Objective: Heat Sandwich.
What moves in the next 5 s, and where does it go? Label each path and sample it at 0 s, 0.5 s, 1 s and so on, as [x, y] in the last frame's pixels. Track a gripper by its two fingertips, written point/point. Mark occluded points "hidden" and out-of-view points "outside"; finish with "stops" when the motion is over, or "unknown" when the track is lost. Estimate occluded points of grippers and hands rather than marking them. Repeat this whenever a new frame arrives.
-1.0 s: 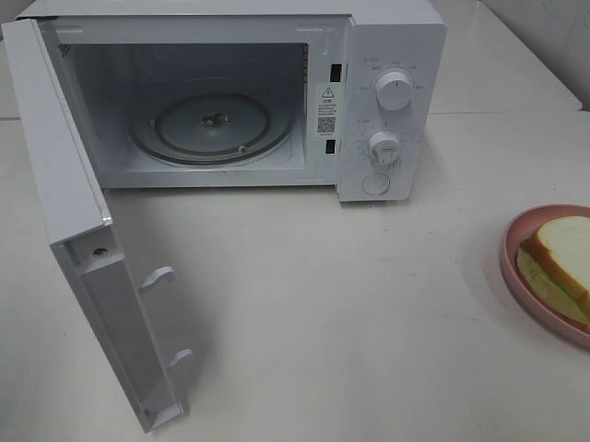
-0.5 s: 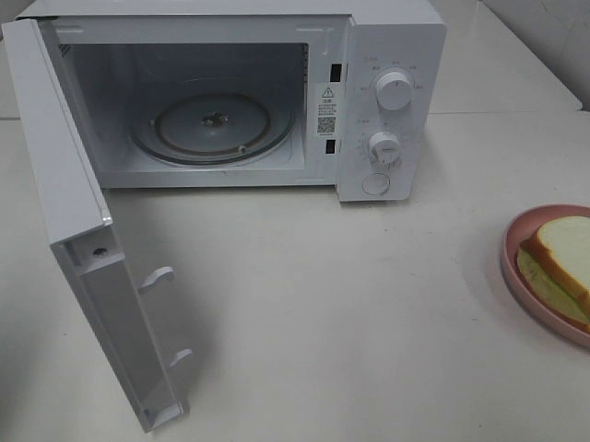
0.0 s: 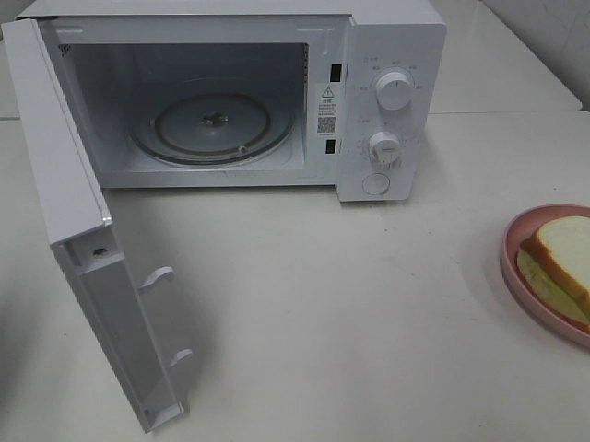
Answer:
white microwave door: [89, 215] [89, 215] [97, 211] [143, 178] [190, 135] [193, 124] [193, 123] [194, 119] [194, 116] stops
black robot gripper: outside outside outside [98, 207]/[89, 151] [163, 185]/[147, 134] [226, 162]/[201, 117] [281, 137]/[251, 99] [323, 138]/[291, 102] [345, 140]/[312, 106] stops

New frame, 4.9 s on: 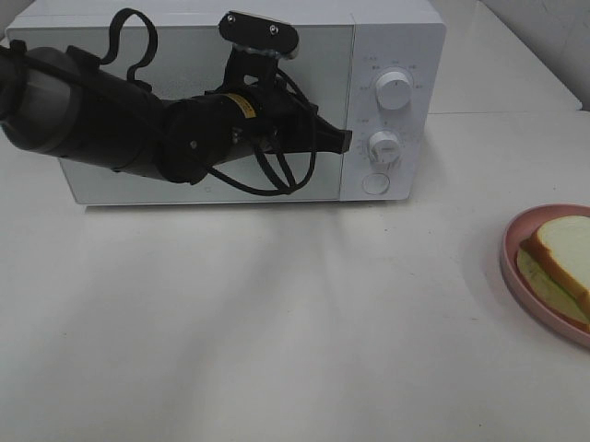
black robot gripper: [350, 141]/[317, 110] [334, 128]/[301, 99] [311, 150]/[278, 120] [291, 220]/[278, 183] outside outside outside outside outside outside outside

